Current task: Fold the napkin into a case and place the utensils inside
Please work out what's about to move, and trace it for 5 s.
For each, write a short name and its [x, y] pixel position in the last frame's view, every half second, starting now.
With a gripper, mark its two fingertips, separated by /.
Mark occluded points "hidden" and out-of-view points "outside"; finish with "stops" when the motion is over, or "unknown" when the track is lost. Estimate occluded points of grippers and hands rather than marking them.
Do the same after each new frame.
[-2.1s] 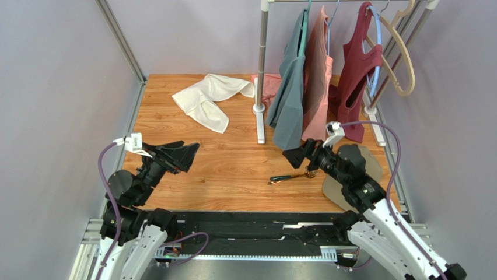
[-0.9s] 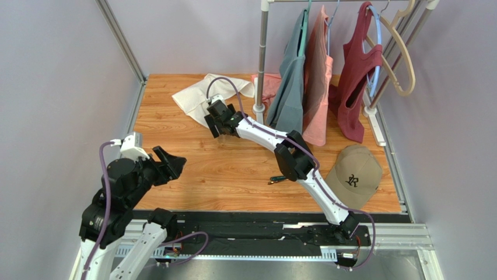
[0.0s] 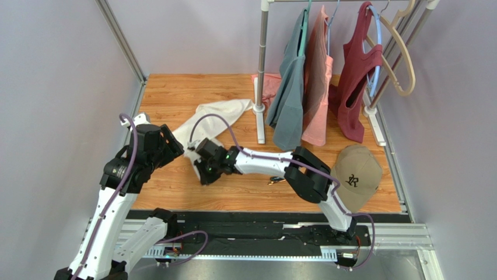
white cloth napkin: [205, 129] [197, 155] [197, 155] [197, 155] [197, 155] [205, 154] [228, 149] [248, 145] [252, 153] [251, 152] [244, 146]
robot's left gripper: [165, 154]/[180, 145] [178, 153]/[188, 145] [184, 178]/[189, 168] [182, 180]/[186, 165] [180, 172]/[182, 165] [177, 160]/[177, 160] [149, 115]/[149, 115] [179, 108]/[186, 107] [236, 140]/[245, 145] [238, 130]/[244, 133] [223, 118]/[223, 118]
robot's right gripper: [204, 181]/[204, 181] [220, 146]/[234, 141] [230, 139]/[246, 136] [232, 133]/[249, 133] [228, 131]/[242, 132] [233, 132]/[233, 132] [232, 108]/[232, 108] [239, 102]/[239, 102] [250, 107]/[250, 107] [249, 108]/[249, 108] [251, 97]/[251, 97]

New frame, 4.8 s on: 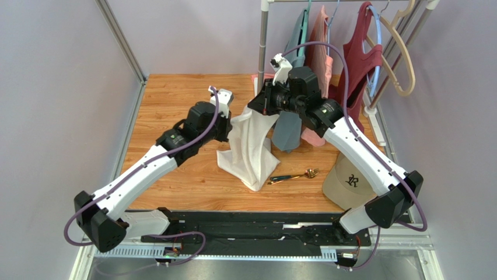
white cloth napkin: [249, 150] [234, 139] [202, 181] [206, 176] [219, 160] [220, 159] [220, 159] [220, 159] [219, 157] [213, 145] [187, 138]
robot's left gripper: [231, 126]/[231, 126] [211, 122]/[211, 122] [187, 118]/[187, 118] [216, 110]/[216, 110] [200, 125]/[214, 124] [197, 146]/[209, 142] [202, 150]/[215, 146] [200, 141]/[214, 139] [207, 142]/[208, 142] [189, 110]/[189, 110] [103, 113]/[103, 113]
robot's right gripper: [249, 105]/[249, 105] [262, 99]/[262, 99] [264, 72]/[264, 72] [239, 118]/[248, 113] [241, 127]/[253, 122] [227, 169]/[240, 160] [233, 203]/[241, 187] [229, 207]/[236, 190] [234, 200]/[237, 195] [243, 151]/[244, 151] [264, 105]/[264, 105]

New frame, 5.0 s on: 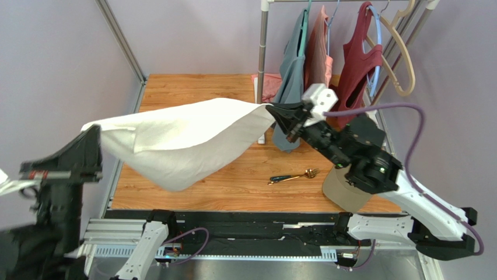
white cloth napkin: [184, 137] [211, 167] [205, 151] [205, 150] [205, 150] [205, 150] [205, 150] [205, 152] [205, 152] [203, 151] [192, 143]
robot's left gripper: [97, 120]/[97, 120] [121, 106]/[121, 106] [142, 117]/[148, 110] [164, 114]/[168, 111] [203, 127]/[205, 125] [201, 110]/[203, 109] [178, 114]/[184, 110] [161, 137]/[165, 128] [171, 141]/[170, 133] [167, 130]/[167, 130] [159, 92]/[160, 86]
robot's right gripper: [267, 106]/[267, 106] [247, 80]/[247, 80] [226, 86]/[239, 80] [227, 103]/[237, 99] [232, 150]/[235, 149] [235, 158]/[238, 157] stops

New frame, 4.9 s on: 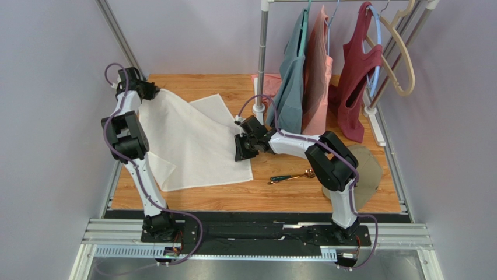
white cloth napkin: [193, 143] [187, 141] [187, 141] [185, 145] [185, 147] [191, 144] [199, 140] [200, 150] [200, 157] [202, 156] [202, 139]
robot's left gripper: [159, 90]/[159, 88] [158, 109]/[165, 97] [187, 141]/[192, 136] [188, 165]/[192, 160] [186, 172]/[189, 166] [182, 170]/[187, 164] [187, 130]/[191, 126] [185, 153]/[188, 151] [185, 170]/[188, 168] [188, 140]/[195, 134] [197, 121]/[202, 116]
robot's right gripper: [236, 160]/[239, 159] [227, 142]/[234, 140] [217, 103]/[219, 103] [220, 112]/[221, 111] [224, 121]/[224, 121] [243, 114]/[243, 114] [229, 121]/[235, 120] [222, 107]/[233, 103] [226, 114]/[230, 114] [226, 112]/[233, 111] [221, 97]/[230, 95]

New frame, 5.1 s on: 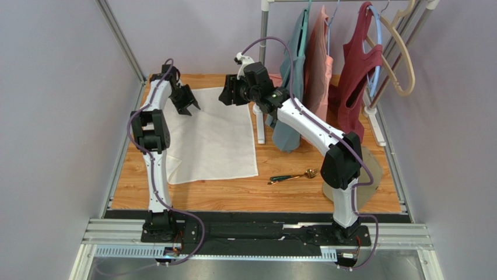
robot's left gripper: [192, 114]/[200, 109] [163, 152]/[176, 149] [173, 160]/[183, 160] [179, 160]/[180, 160] [157, 169]/[157, 169] [136, 176]/[148, 161] [188, 157]/[200, 151] stops
robot's right gripper: [221, 98]/[231, 97] [220, 131]/[232, 128] [226, 147]/[238, 144] [232, 151]/[241, 149] [235, 148]/[242, 147] [230, 149]/[241, 148] [247, 153]/[261, 153] [261, 169]/[269, 170] [256, 169]/[266, 169] [254, 170]/[262, 170] [256, 168]/[256, 168]

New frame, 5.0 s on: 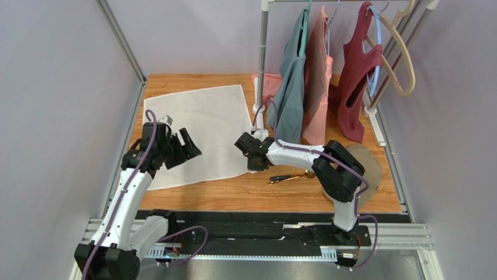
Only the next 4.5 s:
white cloth napkin: [197, 137] [193, 132] [193, 135] [193, 135] [194, 135] [193, 133] [186, 130] [179, 157] [195, 163] [181, 118]
robot's left gripper: [184, 160]/[199, 152] [160, 188]/[167, 173] [134, 202]/[136, 187] [135, 196]/[138, 185] [141, 192]/[144, 185] [142, 188]/[142, 188] [112, 137]/[112, 137] [84, 142]/[84, 142] [101, 114]/[101, 114] [86, 93]/[86, 93]
robot's right gripper: [256, 168]/[256, 168] [247, 141]/[247, 141] [244, 144]/[244, 144] [244, 145]/[244, 145] [245, 147]/[245, 147] [246, 150]/[246, 150] [247, 137]/[247, 137] [274, 130]/[274, 130] [260, 101]/[260, 101] [260, 86]/[260, 86]

